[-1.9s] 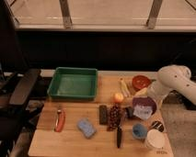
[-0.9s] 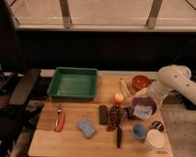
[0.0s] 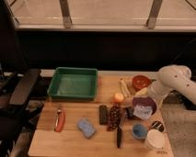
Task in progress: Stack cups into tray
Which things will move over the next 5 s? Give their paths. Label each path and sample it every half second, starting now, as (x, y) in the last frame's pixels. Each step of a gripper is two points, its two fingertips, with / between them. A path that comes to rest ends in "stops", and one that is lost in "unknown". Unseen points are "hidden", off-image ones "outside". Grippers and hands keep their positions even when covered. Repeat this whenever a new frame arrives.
small metal cup: (157, 127) (157, 127) (157, 127) (157, 127) (157, 127) (157, 127) (157, 127) (158, 127) (161, 129) (161, 129) (161, 126)
robot's right gripper: (137, 98)/(157, 107) (140, 98)/(160, 108) (155, 105)/(177, 118) (163, 114)/(186, 129) (163, 117)/(187, 132) (163, 120)/(187, 134) (162, 127)/(187, 141) (162, 129)/(182, 143) (166, 133)/(173, 138) (166, 133)/(171, 138) (165, 129)/(171, 134)

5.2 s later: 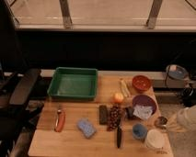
small metal cup: (161, 123) (160, 120) (155, 121) (150, 125) (144, 128) (142, 129) (141, 129) (141, 131) stops
white cup: (155, 140) (155, 140) (155, 140) (154, 142) (153, 144) (153, 144) (153, 145) (155, 147) stops
robot's right gripper: (166, 127)/(172, 131) (167, 123)/(172, 127) (160, 124)/(166, 128) (156, 128)/(162, 132) (151, 131)/(157, 135) (147, 130)/(155, 135) (141, 127)/(158, 138) (141, 128)/(158, 139) (141, 127)/(158, 139) (140, 123)/(157, 132) (137, 120)/(154, 126)

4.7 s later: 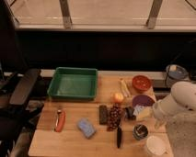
small metal cup: (141, 131) (141, 131) (141, 131) (141, 131) (141, 131) (141, 131) (140, 132) (142, 131) (153, 129) (163, 127) (170, 129)
blue cup: (140, 132) (140, 132) (140, 132) (140, 132) (140, 132) (140, 132) (140, 132) (140, 132) (150, 130) (161, 128) (168, 131)
robot's right gripper: (138, 120)/(155, 128) (138, 122)/(155, 127) (142, 123)/(157, 129) (144, 123)/(159, 129) (144, 127)/(160, 133) (142, 131)/(157, 138) (140, 133)/(148, 137) (143, 133)/(144, 134) (147, 120)/(148, 121) (166, 123)/(167, 124) (180, 136)/(182, 137)

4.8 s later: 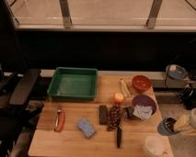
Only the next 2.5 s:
small metal cup: (170, 125) (171, 135) (170, 140) (165, 141) (161, 141) (158, 144)
blue cup: (167, 127) (168, 136) (167, 142) (162, 142) (159, 142) (158, 145)
robot's right gripper: (176, 131)/(178, 132) (181, 143)/(182, 144) (176, 147)/(177, 148) (169, 146)/(172, 149) (159, 140)/(175, 152) (158, 140)/(175, 152)

